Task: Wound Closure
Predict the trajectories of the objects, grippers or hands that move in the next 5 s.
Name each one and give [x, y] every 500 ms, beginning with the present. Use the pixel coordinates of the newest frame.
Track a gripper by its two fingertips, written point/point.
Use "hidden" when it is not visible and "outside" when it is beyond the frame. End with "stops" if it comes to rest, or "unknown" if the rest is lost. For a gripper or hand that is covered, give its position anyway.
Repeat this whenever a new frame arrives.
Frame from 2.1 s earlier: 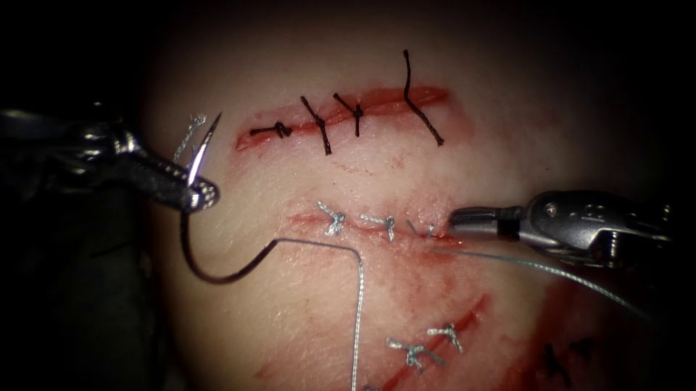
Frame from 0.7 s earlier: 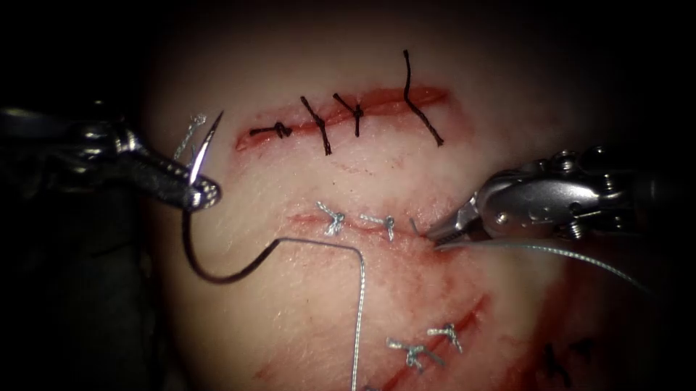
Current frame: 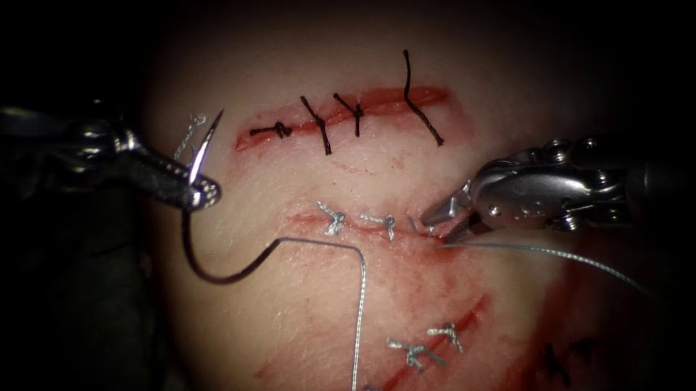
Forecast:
curved suture needle: [211, 228] [210, 227] [208, 225] [208, 225] [208, 225] [208, 225] [230, 236] [244, 242] [241, 243] [238, 242] [232, 237]
left gripper: [219, 193]/[215, 200] [217, 192]/[214, 199] [215, 190]/[212, 197] [215, 190]/[212, 197] [215, 190]/[212, 197] [215, 190]/[212, 197] [238, 206]/[235, 212] [252, 215]/[248, 222] [250, 215]/[246, 222] [246, 212]/[241, 218] [239, 205]/[235, 213]
right gripper: [422, 219]/[442, 242] [421, 222]/[425, 230] [432, 204]/[438, 214] [410, 218]/[439, 249] [412, 238]/[419, 247] [440, 197]/[445, 204] [424, 201]/[442, 229] [417, 215]/[437, 245] [416, 235]/[430, 249] [398, 218]/[436, 251] [413, 235]/[430, 251]

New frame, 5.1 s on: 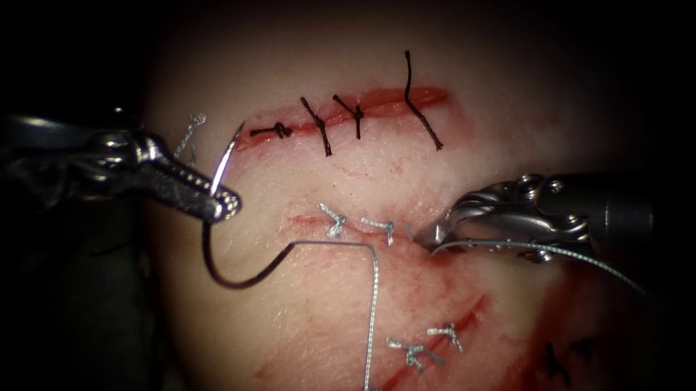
curved suture needle: [231, 236] [231, 236] [231, 236] [231, 237] [232, 238] [233, 239] [233, 240] [233, 240] [233, 240] [235, 240] [246, 240]
left gripper: [238, 204]/[234, 212] [238, 204]/[234, 212] [238, 205]/[234, 213] [239, 206]/[235, 214] [240, 207]/[236, 214] [241, 207]/[237, 215] [241, 209]/[237, 217] [241, 210]/[237, 217] [242, 210]/[238, 217] [245, 210]/[240, 218] [255, 214]/[251, 221]
right gripper: [415, 239]/[428, 251] [437, 202]/[442, 210] [437, 191]/[442, 201] [452, 179]/[445, 197] [468, 167]/[448, 193] [483, 154]/[451, 189] [498, 209]/[492, 241] [453, 228]/[451, 268] [438, 246]/[438, 255] [462, 241]/[462, 260] [515, 216]/[514, 277]

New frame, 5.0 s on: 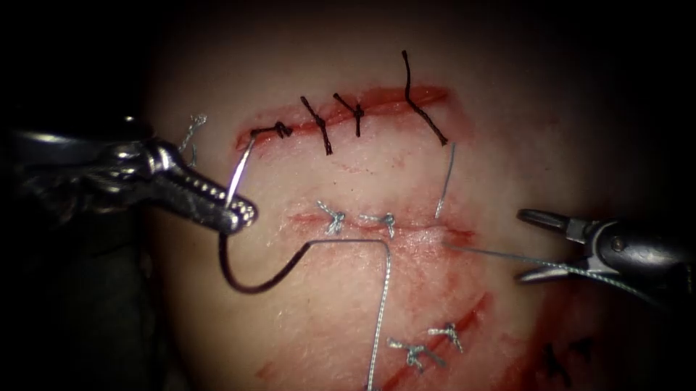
light blue suture thread: [454, 261] [485, 252] [516, 244] [533, 239] [533, 239] [533, 239] [533, 239] [533, 239] [533, 239] [532, 240] [526, 251]
left gripper: [256, 214]/[251, 222] [325, 271]/[322, 288] [395, 329]/[392, 354] [508, 353]/[507, 381] [672, 341]/[673, 361] [695, 306]/[695, 321] [695, 287]/[695, 298] [692, 295]/[694, 303] [693, 290]/[695, 298] [694, 278]/[694, 287] [660, 305]/[660, 312]
right gripper: [519, 214]/[518, 278] [562, 190]/[555, 247] [605, 165]/[592, 215] [633, 146]/[618, 192] [645, 133]/[631, 178] [641, 136]/[627, 183] [636, 139]/[622, 188] stops

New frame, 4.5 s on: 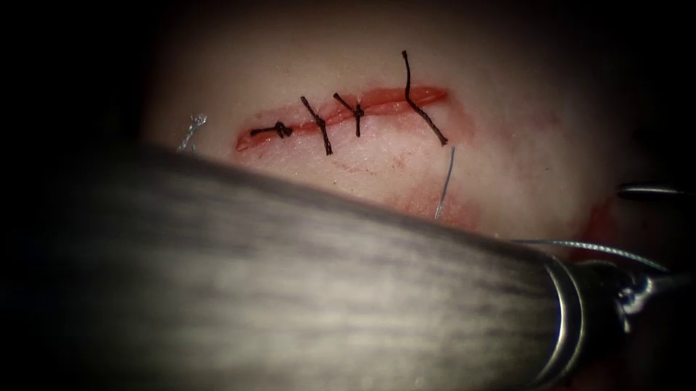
light blue suture thread: [533, 239] [527, 250] [425, 262] [372, 267] [384, 272] [391, 266] [416, 248] [473, 217] [496, 204] [495, 193] [484, 175]
left gripper: [695, 276]/[695, 286] [662, 303]/[662, 310] [465, 282]/[464, 288] [354, 250]/[352, 255] [370, 264]/[368, 269] [389, 279]/[387, 284] [403, 280]/[407, 294] [417, 262]/[436, 297] [512, 256]/[537, 303] [598, 276]/[605, 293] [601, 253]/[602, 260]
right gripper: [633, 140]/[618, 191] [633, 140]/[619, 192] [603, 138]/[588, 194] [501, 181]/[485, 250] [413, 198]/[400, 251] [388, 198]/[380, 225] [391, 180]/[387, 192] [417, 141]/[412, 153] [426, 126]/[420, 137] [423, 129]/[418, 139] [420, 133]/[413, 144]

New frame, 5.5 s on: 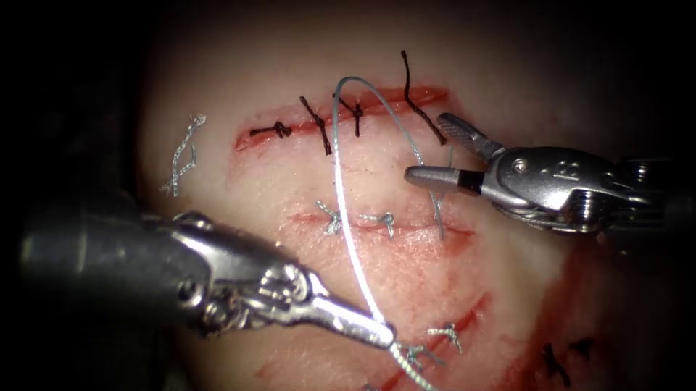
light blue suture thread: [381, 214] [388, 202] [520, 182] [520, 183] [524, 185] [521, 188] [465, 213] [360, 225] [371, 234] [393, 237] [419, 237]
left gripper: [391, 336]/[388, 342] [355, 323]/[349, 331] [396, 251]/[388, 272] [541, 257]/[556, 281] [664, 283]/[682, 308] [689, 274]/[693, 286] [542, 308]/[540, 314] [332, 341]/[327, 347] [341, 284]/[338, 289] [373, 266]/[370, 270] [410, 295]/[406, 299]
right gripper: [440, 118]/[406, 174] [452, 118]/[416, 175] [448, 120]/[415, 177] [444, 121]/[410, 178] [442, 121]/[409, 180] [440, 126]/[406, 184] [438, 130]/[414, 172] [422, 150]/[418, 160] [386, 191]/[384, 200] [373, 194]/[373, 203] [387, 154]/[386, 163]

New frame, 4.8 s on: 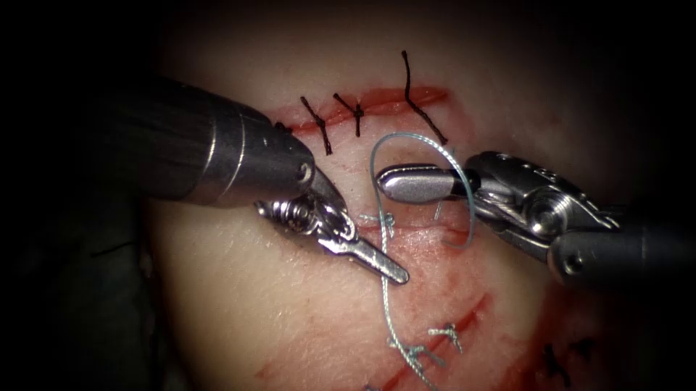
light blue suture thread: [414, 237] [429, 237] [420, 227] [357, 240] [316, 238] [306, 218] [346, 218] [382, 226] [396, 228] [402, 228] [380, 217]
left gripper: [407, 277]/[403, 281] [416, 331]/[412, 336] [416, 337]/[411, 341] [361, 300]/[356, 304] [237, 361]/[232, 364] [240, 247]/[234, 250] [312, 217]/[307, 220] [361, 263]/[356, 267] [379, 300]/[374, 304] [391, 319]/[386, 323] [363, 297]/[357, 300]
right gripper: [378, 175]/[377, 184] [405, 113]/[402, 122] [388, 183]/[388, 194] [383, 228]/[384, 239] [401, 169]/[400, 179] [379, 191]/[378, 200] [367, 199]/[367, 208] [371, 176]/[370, 185] [377, 150]/[374, 159] [371, 157]/[368, 168] [371, 189]/[371, 200]

